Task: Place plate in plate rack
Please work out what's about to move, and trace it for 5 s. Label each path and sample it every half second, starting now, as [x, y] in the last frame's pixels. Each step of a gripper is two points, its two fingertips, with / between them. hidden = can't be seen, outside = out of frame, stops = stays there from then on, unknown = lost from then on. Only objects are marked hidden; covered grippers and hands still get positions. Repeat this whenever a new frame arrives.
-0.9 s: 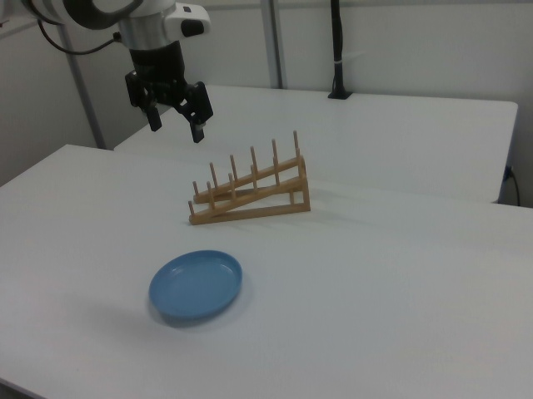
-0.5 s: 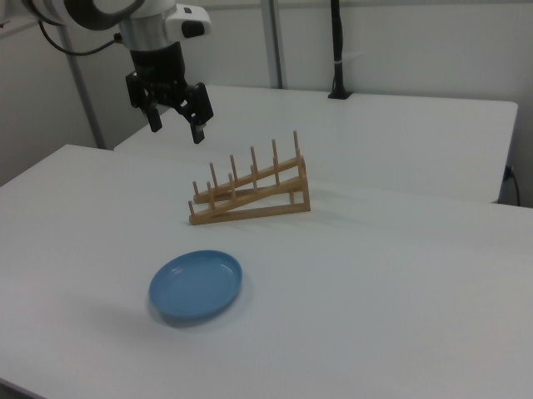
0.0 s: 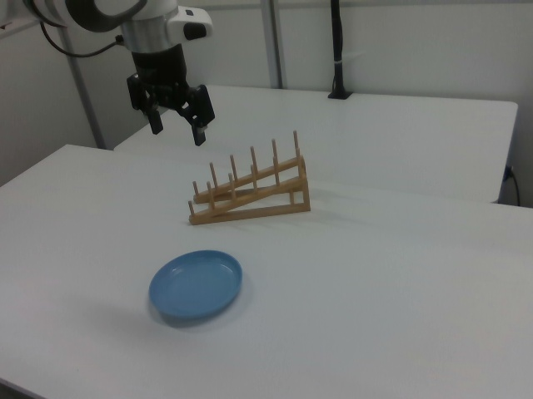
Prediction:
blue plate: [196, 284] [196, 284] [196, 284] [196, 284] [203, 262] [214, 225] [225, 190] [231, 166] [236, 141] [240, 126] [239, 131]
gripper: [200, 143]/[162, 133] [224, 177]/[179, 178] [251, 256]/[214, 251] [255, 281]/[229, 274] [244, 278]/[240, 277] [248, 255]/[245, 255] [261, 173]/[260, 173] [268, 125]/[267, 124] [250, 109]/[249, 109] [243, 129]/[242, 129] [244, 133]/[244, 133]

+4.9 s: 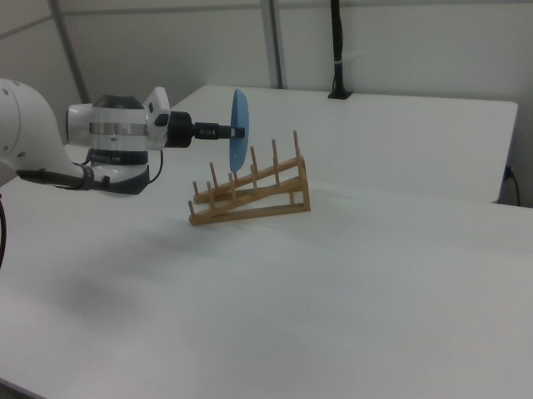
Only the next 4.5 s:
blue plate: [239, 131] [241, 136] [243, 140] [248, 140] [248, 144] [248, 148] [248, 153] stops
gripper: [244, 132]/[243, 132] [247, 139]/[246, 139] [248, 140]/[247, 140] [248, 145]/[247, 145] [245, 158]/[245, 157] [249, 162]/[248, 161] [251, 160]/[244, 152] [226, 149]/[220, 134] [177, 149]/[165, 135] [188, 150]/[158, 142]

